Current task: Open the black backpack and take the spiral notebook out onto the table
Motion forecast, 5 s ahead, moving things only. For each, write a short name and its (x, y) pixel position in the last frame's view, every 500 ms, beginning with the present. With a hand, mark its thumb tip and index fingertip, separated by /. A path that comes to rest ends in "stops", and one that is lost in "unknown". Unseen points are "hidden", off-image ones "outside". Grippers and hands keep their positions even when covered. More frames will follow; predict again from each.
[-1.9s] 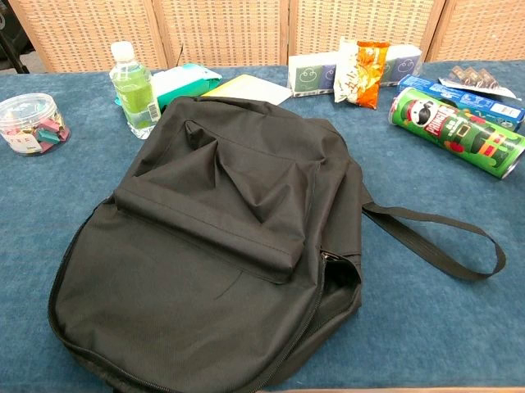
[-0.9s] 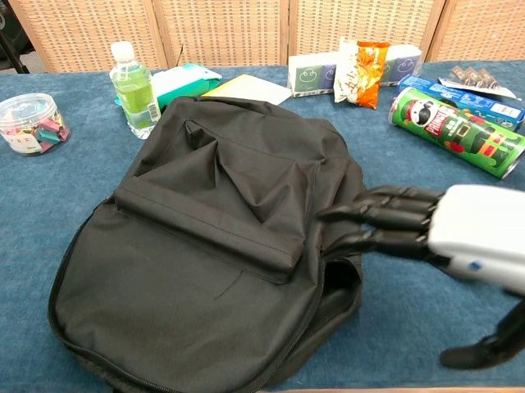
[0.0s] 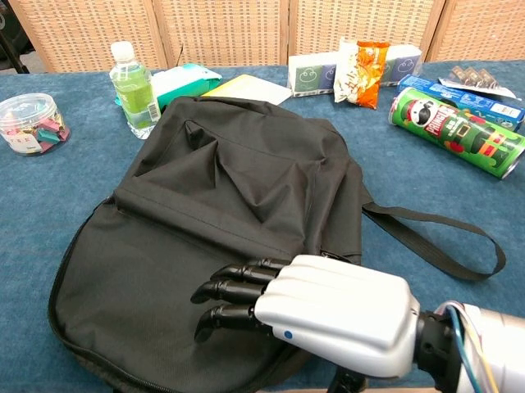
black backpack: (215, 244) (216, 244) (218, 246) (224, 245) (226, 233) (227, 226) (227, 221) (227, 216) (228, 213) (231, 209) (234, 204)
tan spiral notebook: hidden hidden hidden (233, 244) (233, 244) (233, 244) (233, 244) (233, 242) (235, 237) (241, 223) (248, 212)
left robot hand: outside outside outside outside outside outside (139, 299)/(210, 205) (176, 324)/(246, 244) (202, 314)/(266, 249) (215, 290)/(273, 248) (227, 272)/(278, 246)
right robot hand: (275, 391)/(199, 340) (245, 378)/(214, 354) (227, 305)/(218, 304) (245, 215)/(237, 208) (280, 131)/(275, 123) (298, 91)/(294, 83) (304, 82)/(301, 73) (306, 73)/(303, 64) (310, 66)/(306, 57) (316, 63)/(313, 53) (322, 57)/(319, 48)

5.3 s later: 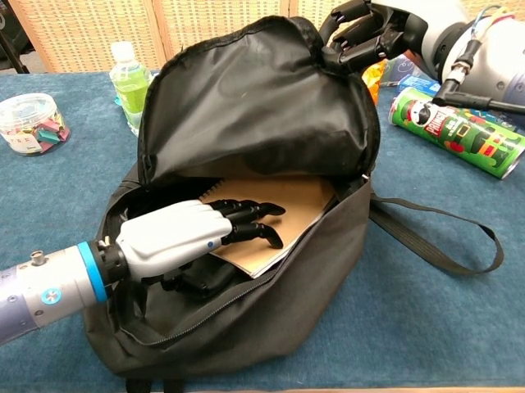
black backpack: (236, 201) (239, 196) (241, 191) (240, 202) (243, 204) (244, 211) (245, 218) (246, 221) (247, 224) (248, 226) (248, 232)
tan spiral notebook: (253, 207) (259, 201) (254, 185) (250, 172) (243, 162) (199, 111) (129, 60) (16, 82) (6, 192) (29, 179) (29, 190)
left robot hand: (234, 267)/(281, 246) (245, 256)/(285, 244) (240, 220)/(269, 223) (220, 170)/(253, 174) (206, 128)/(246, 131) outside outside outside outside outside outside
right robot hand: (325, 52)/(322, 43) (327, 41)/(324, 32) (341, 34)/(339, 25) (342, 53)/(340, 44) (349, 59)/(347, 50) (356, 73)/(354, 64) (360, 88)/(359, 79) (358, 97)/(356, 88) (360, 105)/(358, 96) (361, 116)/(359, 98) (354, 151)/(354, 97)

